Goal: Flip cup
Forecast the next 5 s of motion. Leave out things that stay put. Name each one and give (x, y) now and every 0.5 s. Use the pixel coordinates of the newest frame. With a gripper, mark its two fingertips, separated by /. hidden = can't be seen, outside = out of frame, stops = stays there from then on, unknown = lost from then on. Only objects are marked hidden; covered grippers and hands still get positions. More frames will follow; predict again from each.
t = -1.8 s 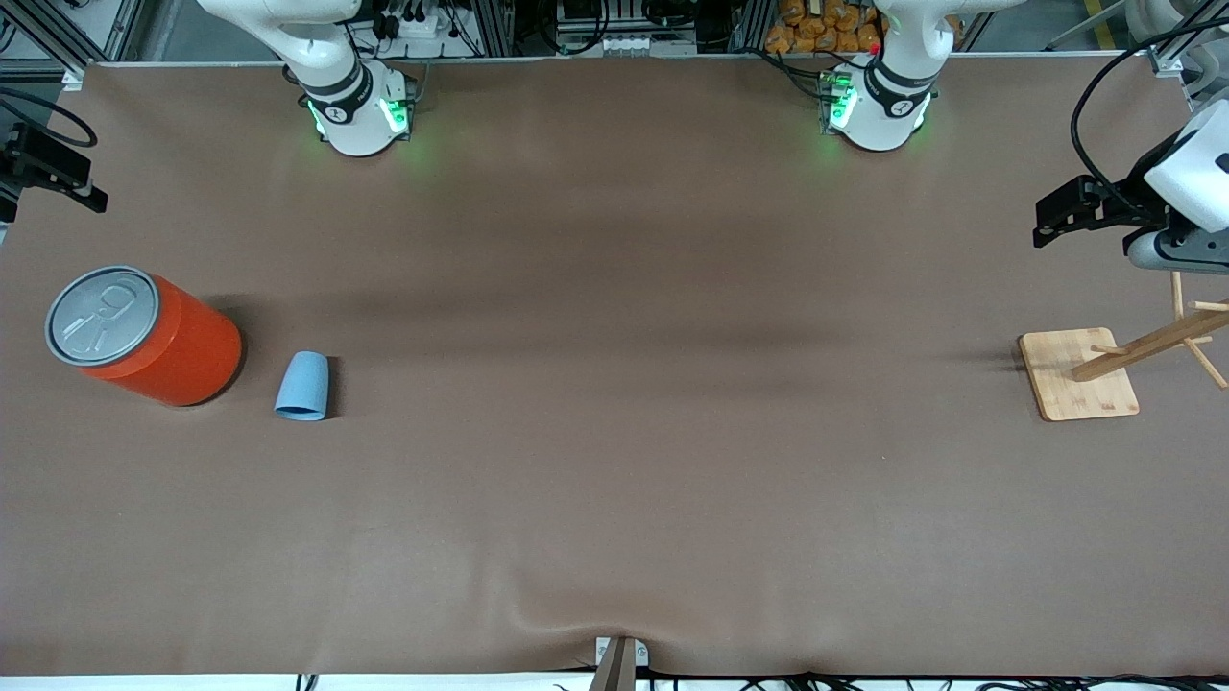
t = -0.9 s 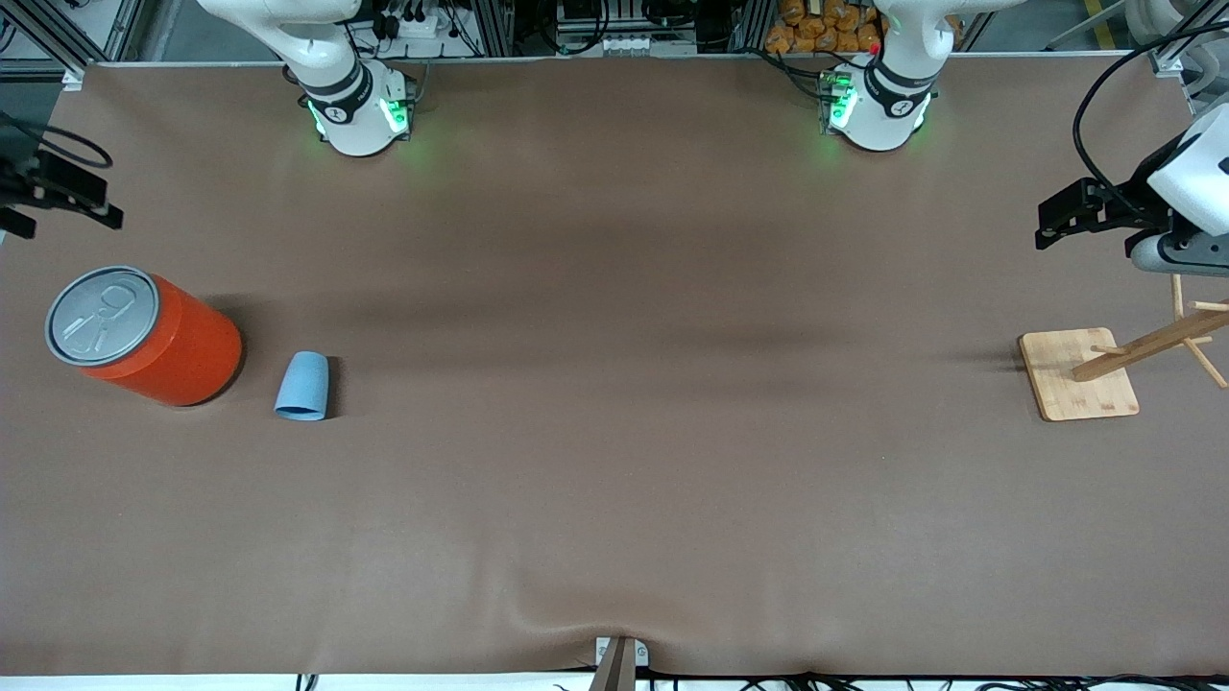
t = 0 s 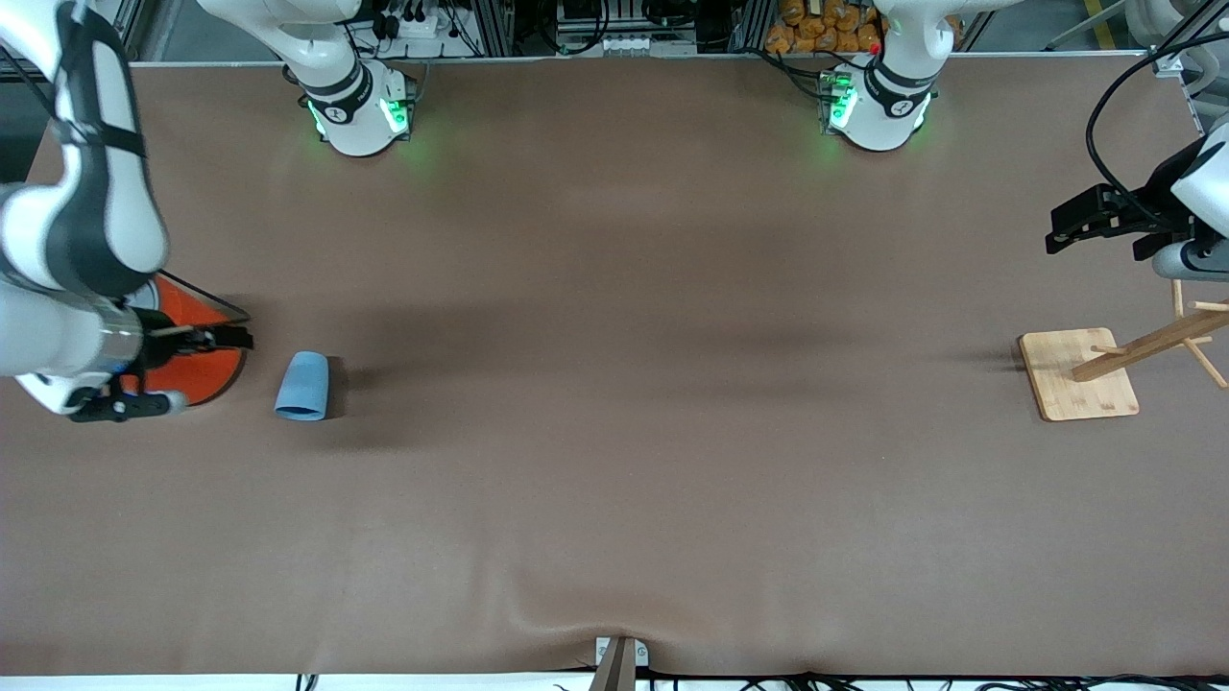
blue cup: (301, 386) (301, 386) (301, 386) (300, 382) (333, 382) (469, 389) (582, 382) (627, 351) (641, 351) stops
robot's right gripper: (188, 347)/(245, 341) (240, 375)/(292, 370) (272, 391)/(321, 385) (278, 402)/(320, 392) (310, 400)/(351, 384) (458, 403)/(498, 372) (574, 404)/(592, 359) (644, 372)/(641, 332) (657, 372)/(653, 334) stops

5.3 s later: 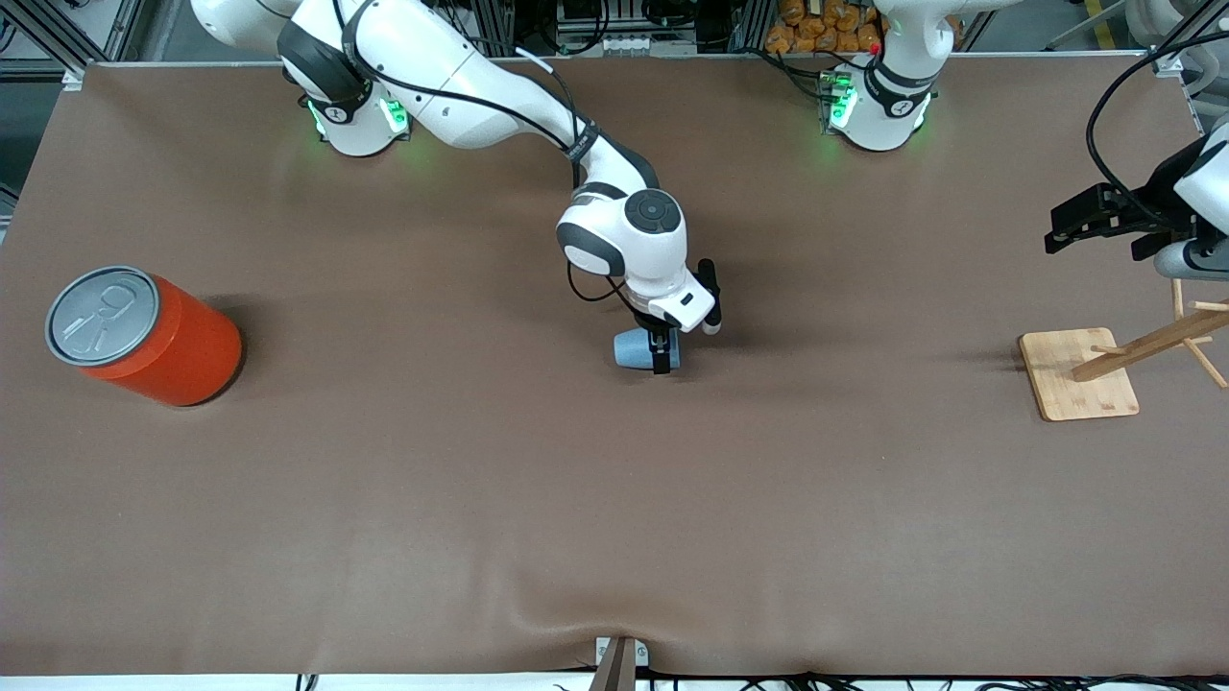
blue cup: (647, 349) (647, 351) (647, 353) (647, 354) (647, 355) (647, 355) (648, 355) (651, 353) (734, 382) (824, 413) (929, 429)
robot's left gripper: (1050, 247)/(1131, 252) (1034, 259)/(1111, 266) (961, 302)/(1022, 310) (835, 323)/(878, 329) (705, 331)/(741, 335) (661, 343)/(695, 343) (637, 341)/(671, 339) (641, 348)/(658, 347) (677, 366)/(680, 366) (795, 409)/(800, 409) (918, 433)/(923, 433)
robot's right gripper: (661, 372)/(657, 329) (661, 374)/(658, 331) (665, 370)/(661, 326) (654, 352)/(653, 304) (563, 400)/(581, 344) (361, 457)/(409, 402) (236, 415)/(305, 373) (148, 313)/(227, 321) (108, 265)/(182, 281) (86, 241)/(158, 261) (77, 239)/(148, 257)

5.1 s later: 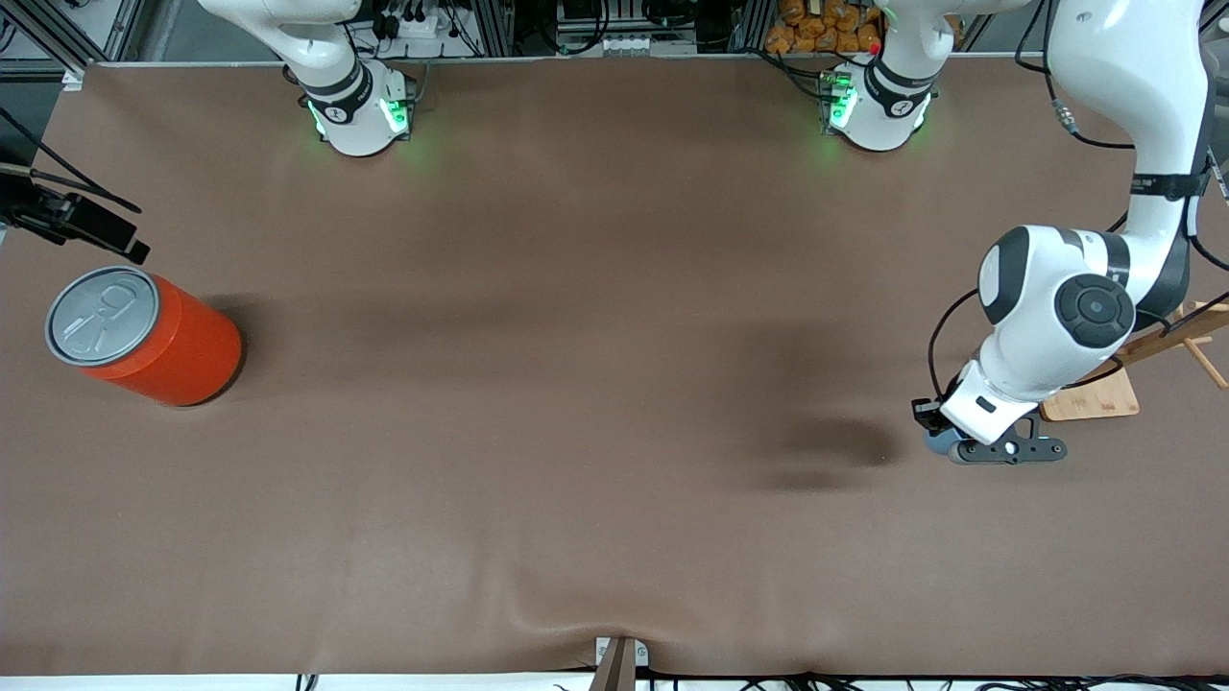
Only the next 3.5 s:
blue cup: (952, 432) hidden hidden (924, 388) stops
robot's left gripper: (931, 431)/(936, 431) (889, 394)/(901, 394) (878, 394)/(930, 391) (931, 391)/(996, 391) (996, 346)/(1076, 350) (1052, 275)/(1141, 280) (1051, 222)/(1139, 229) (1041, 213)/(1127, 221)
robot's right gripper: (70, 238)/(143, 256) (88, 230)/(163, 242) (92, 222)/(166, 234) stops

